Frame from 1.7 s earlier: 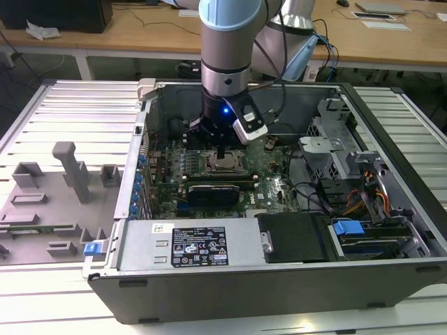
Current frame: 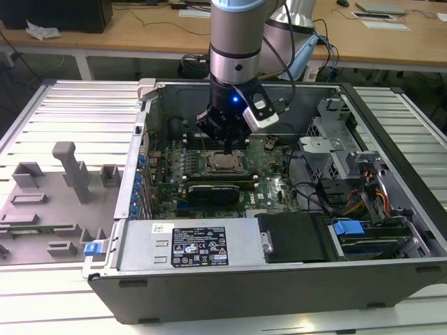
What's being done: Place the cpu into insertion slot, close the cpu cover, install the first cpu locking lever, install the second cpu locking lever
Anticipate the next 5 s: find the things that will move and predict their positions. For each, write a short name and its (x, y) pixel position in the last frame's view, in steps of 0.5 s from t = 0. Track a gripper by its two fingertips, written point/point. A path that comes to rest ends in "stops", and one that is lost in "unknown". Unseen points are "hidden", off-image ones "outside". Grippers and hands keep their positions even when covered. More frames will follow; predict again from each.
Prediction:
gripper: (228, 151)/(227, 151) (228, 151)/(227, 151) (228, 151)/(227, 151) (225, 151)/(224, 151) (217, 151)/(217, 151) (209, 151)/(209, 151) (203, 151)/(203, 151) (198, 151)/(198, 151) (196, 146)/(195, 146) (195, 141)/(194, 141) (194, 136)/(194, 136)

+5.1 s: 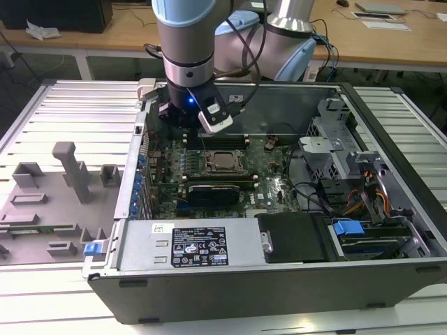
metal cpu locking lever: (204, 144) (204, 144) (205, 144) (206, 143) (216, 144) (220, 144) stops
gripper: (194, 135)/(194, 135) (194, 134)/(194, 134) (195, 134)/(195, 134) (203, 134)/(203, 134) (211, 135)/(211, 135) (215, 135)/(214, 135) (221, 135)/(220, 135) (224, 136)/(224, 136) (226, 138)/(226, 138) (227, 140)/(227, 140) (227, 142)/(227, 142)

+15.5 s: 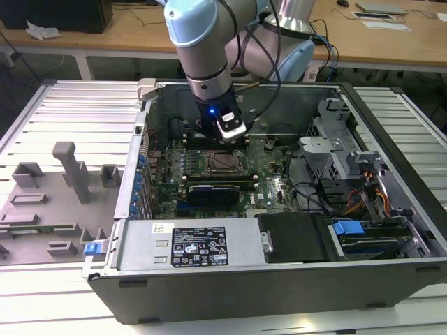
gripper: (231, 149)/(231, 149) (231, 149)/(231, 149) (232, 148)/(231, 148) (232, 144)/(232, 144) (233, 138)/(233, 138) (233, 137)/(233, 137) (226, 140)/(226, 140) (224, 141)/(224, 141) (225, 146)/(225, 146) (225, 147)/(225, 147) (226, 153)/(225, 153)

